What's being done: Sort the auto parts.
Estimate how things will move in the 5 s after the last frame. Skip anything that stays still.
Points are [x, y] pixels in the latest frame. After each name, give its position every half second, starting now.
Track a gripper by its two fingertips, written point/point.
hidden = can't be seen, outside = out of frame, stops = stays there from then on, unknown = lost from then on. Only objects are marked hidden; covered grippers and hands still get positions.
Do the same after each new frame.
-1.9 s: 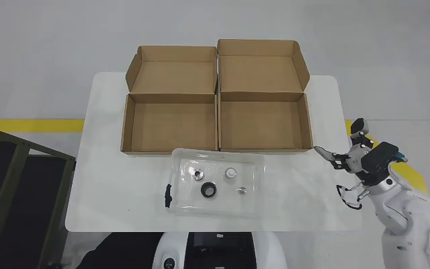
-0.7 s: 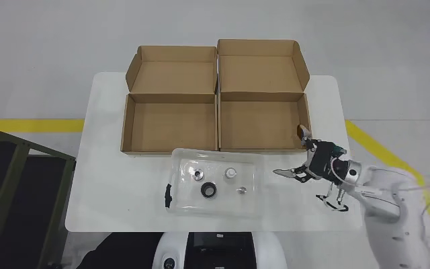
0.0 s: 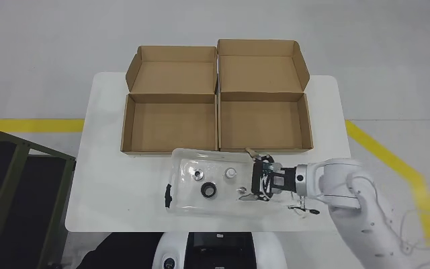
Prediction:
white spray bottle with teal label: [230, 174] [230, 174] [230, 174] [230, 173] [230, 172] [229, 167] [238, 142] [269, 123] [293, 117] [275, 118] [250, 120]
robot's right gripper: [240, 201]/[245, 151] [229, 205]/[233, 157] [226, 194]/[230, 158] [226, 183]/[227, 165] [228, 179]/[229, 166] [222, 174]/[224, 159] [228, 148]/[232, 130] [262, 132]/[268, 110] [291, 125]/[299, 103] [266, 129]/[273, 110] [244, 125]/[249, 111]

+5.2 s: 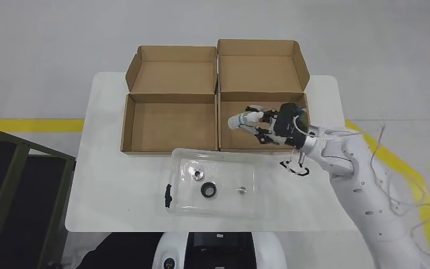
white spray bottle with teal label: [245, 120] [239, 123] [236, 122] stops
robot's right gripper: [239, 124]/[245, 111] [234, 126]/[239, 115] [231, 124]/[236, 114] [230, 124]/[236, 115] [230, 126]/[236, 116] [228, 134]/[247, 100] [228, 154]/[246, 109] [232, 180]/[244, 131] [235, 197]/[243, 150] [239, 201]/[246, 160] [240, 203]/[244, 168]

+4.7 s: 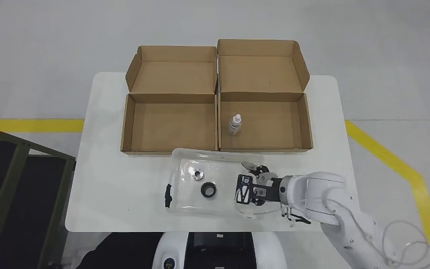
small metal part with yellowish base: hidden hidden hidden hidden hidden hidden hidden [228, 168] [239, 149] [262, 132] [265, 132]
robot's right gripper: [240, 201]/[246, 162] [240, 203]/[244, 170] [241, 201]/[243, 174] [239, 199]/[241, 178] [239, 192]/[239, 183] [234, 189]/[234, 183] [229, 180]/[229, 173] [222, 171]/[223, 163] [233, 150]/[236, 140] [259, 137]/[262, 125] [265, 136]/[269, 124]

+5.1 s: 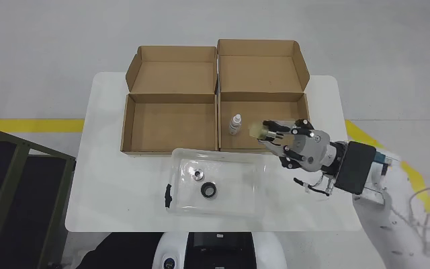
small metal part with yellowish base: [264, 132] [247, 135] [258, 128] hidden hidden [255, 128] stops
robot's right gripper: [259, 136]/[263, 125] [242, 136]/[245, 128] [258, 126]/[261, 120] [255, 127]/[258, 121] [254, 127]/[256, 122] [252, 130]/[254, 125] [250, 132]/[254, 124] [249, 132]/[255, 119] [248, 138]/[255, 122] [237, 174]/[240, 152] [229, 194]/[229, 171]

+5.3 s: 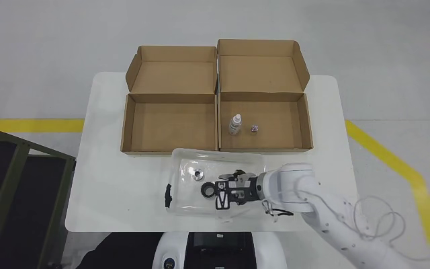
black hollow cylindrical part: [209, 190] [209, 190] [209, 190] [209, 188] [209, 187] [208, 186] [208, 173] [216, 158] [232, 142] [247, 132] [243, 134]
robot's right gripper: [224, 198]/[223, 175] [214, 201]/[213, 176] [209, 203]/[208, 174] [207, 201]/[205, 177] [205, 200]/[204, 180] [207, 196]/[206, 175] [202, 187]/[203, 163] [210, 171]/[214, 143] [225, 155]/[231, 123] [241, 148]/[249, 113] [240, 149]/[247, 116]

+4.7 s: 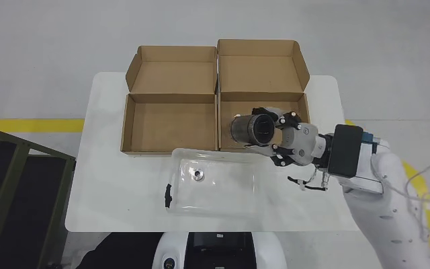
black hollow cylindrical part: [253, 130] [236, 137] [213, 144] [198, 137] [188, 130] [182, 127] [180, 125] stops
robot's right gripper: [246, 145]/[254, 111] [229, 152]/[236, 120] [207, 157]/[210, 130] [191, 148]/[194, 125] [182, 141]/[185, 120] [177, 138]/[181, 119] [174, 134]/[178, 116] [172, 135]/[177, 118] [173, 135]/[178, 119] [173, 140]/[181, 110] [167, 152]/[172, 108]

